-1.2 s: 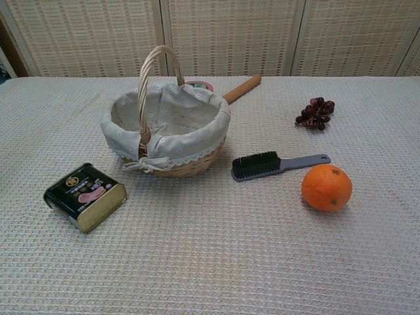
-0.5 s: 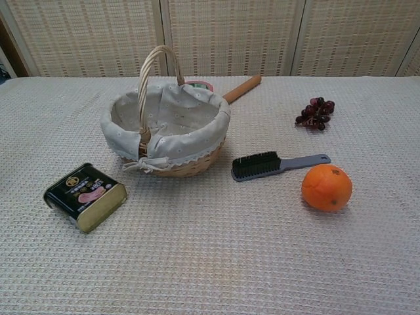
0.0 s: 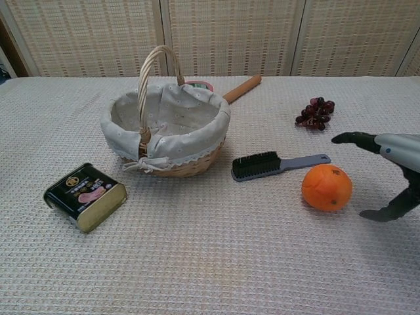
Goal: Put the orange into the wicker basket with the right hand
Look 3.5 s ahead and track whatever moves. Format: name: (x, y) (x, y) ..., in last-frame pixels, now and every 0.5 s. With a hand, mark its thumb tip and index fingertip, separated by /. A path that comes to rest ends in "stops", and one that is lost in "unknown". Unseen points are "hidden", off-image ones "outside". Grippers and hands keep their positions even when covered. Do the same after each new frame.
orange: (327, 188) (327, 188) (324, 184) (286, 107) (238, 94) (200, 101) (190, 119) (196, 136)
right robot hand: (360, 214)/(332, 140) (321, 212)/(300, 146) (302, 203)/(289, 151) (260, 125)/(254, 82) (213, 110)/(213, 77) (177, 116)/(180, 82) (166, 115)/(167, 64) (167, 104)/(169, 41)

